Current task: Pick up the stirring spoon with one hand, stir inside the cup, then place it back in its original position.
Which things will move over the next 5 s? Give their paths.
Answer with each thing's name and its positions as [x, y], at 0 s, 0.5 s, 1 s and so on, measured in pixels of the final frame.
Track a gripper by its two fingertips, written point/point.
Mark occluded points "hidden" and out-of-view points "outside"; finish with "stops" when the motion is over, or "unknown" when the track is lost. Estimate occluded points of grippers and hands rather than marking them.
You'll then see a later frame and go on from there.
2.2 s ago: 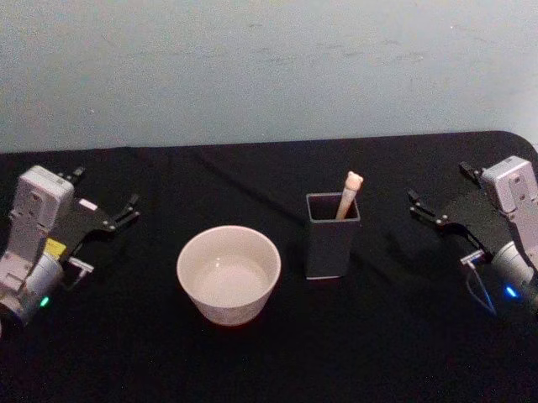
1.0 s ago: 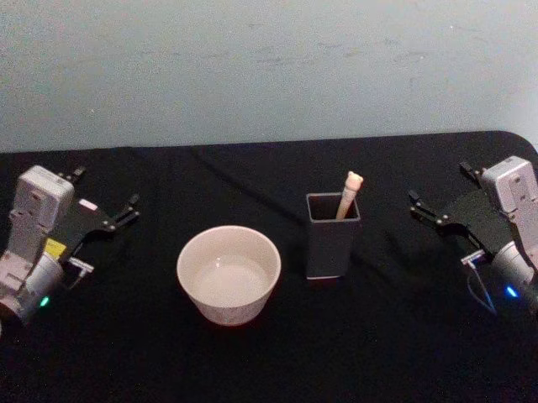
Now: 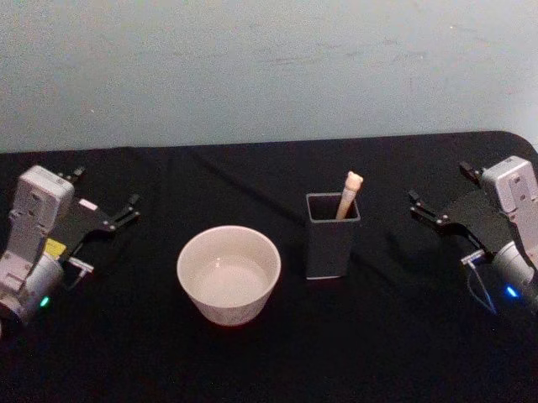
metal spoon with beige handle: [339, 219] [339, 219] [339, 219] [339, 219] [339, 219] [338, 219] [338, 219] [338, 213] [343, 185] [342, 136] [280, 165]
robot's right gripper: [416, 195]/[464, 168] [396, 188]/[440, 164] [363, 198]/[398, 171] [335, 194]/[370, 168] [331, 195]/[365, 170] [335, 191]/[361, 171] [344, 185]/[355, 177] [343, 182]/[351, 176] [352, 147]/[361, 140] [358, 100]/[367, 91] [287, 134]/[295, 123]

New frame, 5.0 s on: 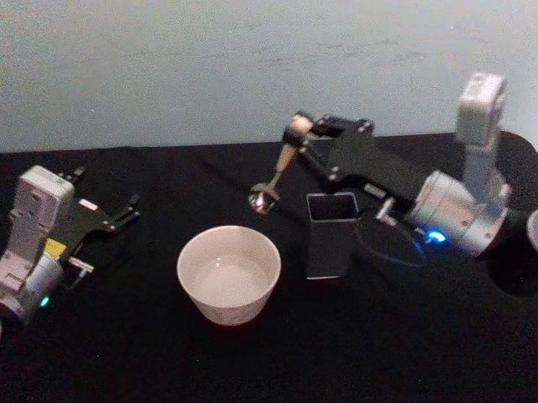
metal spoon with beige handle: [280, 165] [245, 212] [230, 233] [244, 234] [241, 255] [242, 250] [245, 238] [248, 243] [239, 261] [226, 260] [235, 263]
robot's right gripper: [287, 134]/[295, 123] [247, 182]/[254, 171] [227, 208]/[233, 196] [241, 206]/[247, 195] [242, 232]/[248, 219] [218, 224]/[224, 212] [233, 202]/[240, 191] [250, 216]/[256, 205] [236, 243]/[241, 231] [220, 216]/[227, 205] [243, 210]/[250, 199]

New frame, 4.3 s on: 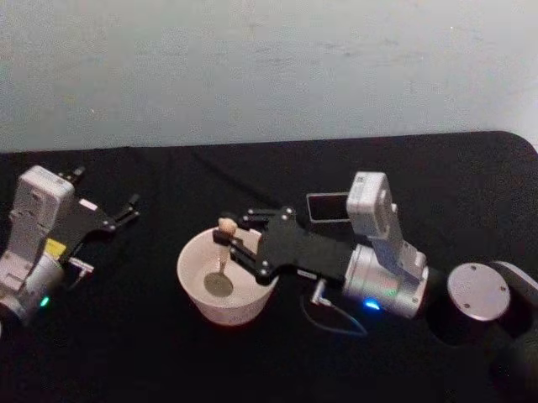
metal spoon with beige handle: [222, 259] [231, 262] [241, 265] [236, 267] [232, 246] [247, 244] [241, 264] [223, 257] [229, 241] [248, 209] [294, 159]
robot's right gripper: [219, 231]/[225, 219] [234, 208]/[241, 197] [251, 225]/[257, 214] [231, 244]/[237, 231] [224, 220]/[230, 209] [246, 215]/[252, 204] [241, 241]/[247, 229] [215, 232]/[222, 220] [228, 209]/[235, 198] [243, 189]/[250, 177] [308, 116]/[317, 104]

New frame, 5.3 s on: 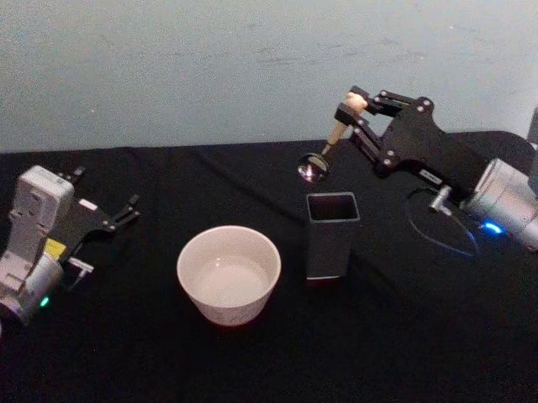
metal spoon with beige handle: [333, 138] [339, 161] [342, 183] [341, 204] [339, 214] [337, 219] [335, 223] [337, 221] [340, 218] stops
robot's right gripper: [345, 108]/[354, 96] [356, 132]/[365, 121] [345, 152]/[353, 143] [344, 171]/[352, 163] [342, 182]/[351, 175] [340, 188]/[349, 182] [340, 192]/[348, 185] [334, 194]/[352, 179] [326, 201]/[361, 173] [342, 150]/[385, 123] [389, 145]/[439, 129]

